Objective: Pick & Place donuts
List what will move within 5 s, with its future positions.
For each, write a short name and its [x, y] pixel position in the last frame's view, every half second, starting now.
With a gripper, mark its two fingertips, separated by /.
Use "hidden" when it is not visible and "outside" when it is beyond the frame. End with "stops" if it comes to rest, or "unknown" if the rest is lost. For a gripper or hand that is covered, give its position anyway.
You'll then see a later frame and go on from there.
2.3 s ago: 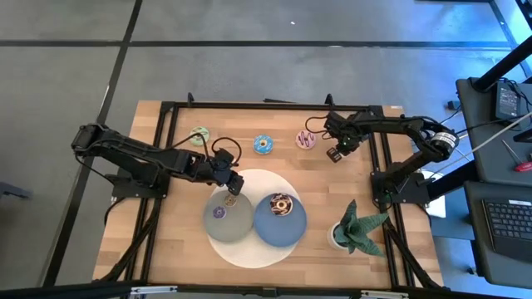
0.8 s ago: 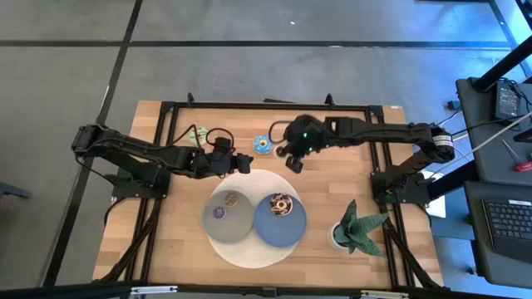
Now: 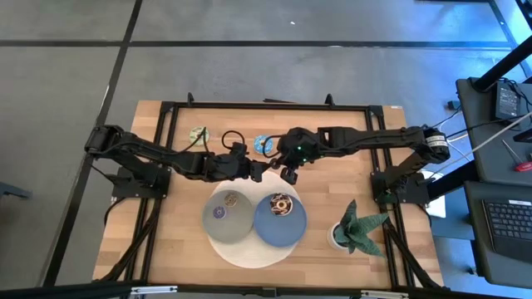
robot's left gripper: [267, 164]/[271, 165] [269, 163]/[272, 164] [270, 163]/[270, 163] [264, 176]/[264, 176] [240, 214]/[240, 214] [237, 212]/[237, 212] [238, 211]/[238, 211] [237, 212]/[237, 212] [236, 213]/[237, 213] [231, 214]/[233, 215] [229, 213]/[233, 215]
robot's right gripper: [277, 163]/[277, 162] [275, 162]/[276, 161] [275, 162]/[276, 160] [283, 153]/[287, 144] [292, 143]/[297, 134] stops

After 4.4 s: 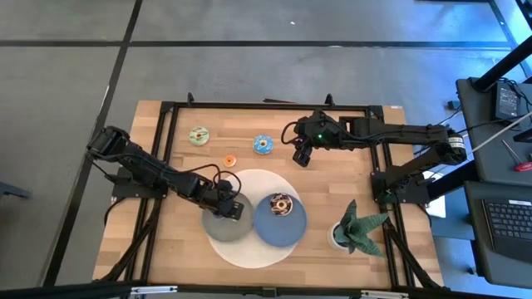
pink donut: hidden hidden hidden [306, 140] [306, 140] [306, 140] [306, 140] [307, 140] [304, 145] [295, 172] [280, 199]
robot's left gripper: [233, 214]/[235, 214] [229, 213]/[233, 215] [233, 202]/[238, 203] [236, 172]/[240, 173] [236, 168]/[241, 170] [236, 165]/[241, 166] [236, 162]/[241, 164] stops
robot's right gripper: [290, 141]/[294, 131] [290, 141]/[294, 131] [290, 139]/[294, 130] [302, 122]/[308, 116] [306, 129]/[310, 125] [305, 132]/[313, 125] [308, 138]/[317, 132] [309, 137]/[312, 134] [305, 139]/[306, 138] [299, 171]/[300, 170] [283, 197]/[283, 195]

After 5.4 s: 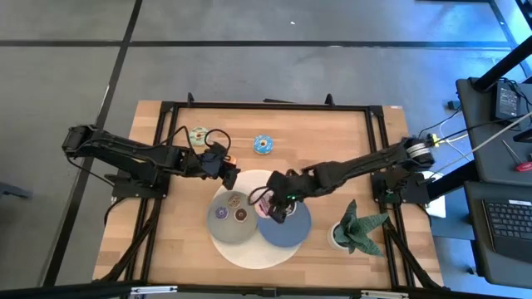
pink donut: [265, 205] [268, 213] [272, 220] stops
robot's left gripper: [237, 167]/[241, 170] [237, 170]/[241, 173] [237, 170]/[241, 174] [237, 170]/[241, 174] [237, 170]/[241, 174] [237, 170]/[240, 174] [237, 164]/[241, 167] [234, 155]/[241, 159] [225, 141]/[236, 146] [222, 149]/[231, 155] [224, 157]/[231, 162]
robot's right gripper: [270, 201]/[270, 200] [270, 210]/[271, 208] [275, 213]/[276, 211] [274, 216]/[276, 213] [274, 219]/[280, 211] [286, 197]/[291, 188] [302, 169]/[305, 161] [302, 162]/[304, 155] [296, 143]/[299, 137] [299, 119]/[302, 114] [300, 115]/[304, 111]

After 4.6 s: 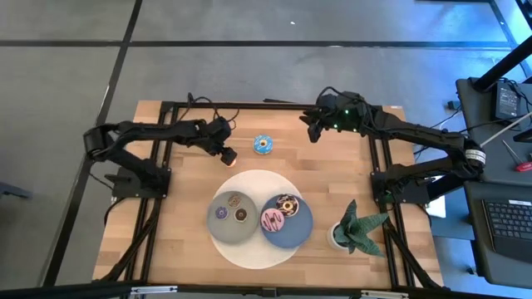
small orange donut: [229, 160] [229, 160] [229, 160] [238, 164] [233, 203] [230, 225] [229, 230] stops
robot's left gripper: [224, 152]/[232, 157] [225, 157]/[231, 162] [226, 159]/[228, 160] [236, 162]/[237, 163] [230, 207]/[231, 209] [229, 227]/[230, 228] [229, 224]/[230, 226] [227, 226]/[228, 228] [227, 222]/[230, 228] [235, 202]/[239, 207] [233, 143]/[239, 146]
robot's right gripper: [299, 117]/[303, 113] [300, 115]/[304, 111] [300, 115]/[304, 111] [300, 116]/[304, 112] [301, 123]/[304, 118] [304, 127]/[307, 122] [304, 127]/[307, 122] [304, 127]/[307, 122] [304, 127]/[307, 122] [304, 127]/[307, 122] [291, 125]/[297, 117]

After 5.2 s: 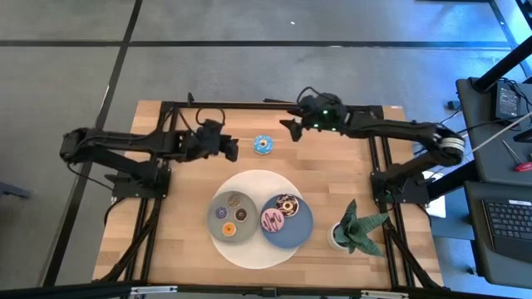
blue sprinkled donut: [263, 145] [263, 145] [263, 145] [264, 144] [265, 143] [269, 147] [278, 168] hidden hidden hidden hidden
robot's left gripper: [232, 137]/[238, 140] [231, 131]/[236, 133] [231, 131]/[237, 134] [231, 131]/[237, 134] [231, 131]/[237, 134] [231, 130]/[236, 133] [230, 127]/[236, 131] [230, 126]/[235, 129] [230, 129]/[235, 132] stops
robot's right gripper: [279, 121]/[287, 112] [266, 130]/[274, 121] [263, 142]/[270, 133] [266, 141]/[270, 135] [270, 140]/[271, 139] [271, 141]/[271, 140] [284, 168]/[285, 167] [288, 201]/[288, 199] [287, 222]/[288, 221] [288, 225]/[289, 224] [290, 226]/[291, 225]

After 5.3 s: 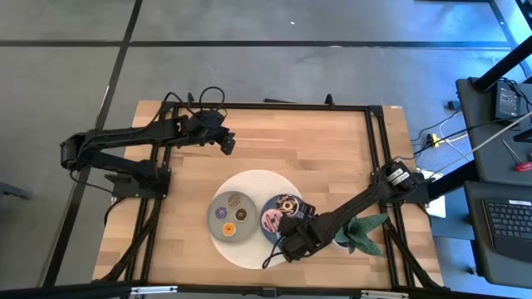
green donut: hidden hidden hidden hidden hidden hidden [199, 136] [199, 136] [198, 136] [198, 136] [214, 119]
robot's left gripper: [230, 130]/[234, 134] [230, 130]/[235, 134] [230, 130]/[235, 134] [230, 131]/[235, 135] [214, 137]/[219, 141] [202, 136]/[208, 138] [196, 131]/[203, 132] [187, 134]/[194, 134] [190, 137]/[197, 136] [193, 137]/[195, 137] [212, 117]/[213, 117]
robot's right gripper: [291, 229]/[291, 227] [292, 233]/[294, 227] [291, 235]/[296, 224] [295, 230]/[300, 219] [284, 208]/[287, 195] [279, 170]/[281, 158] [279, 139]/[282, 129] [281, 130]/[286, 120] [284, 123]/[289, 113] stops

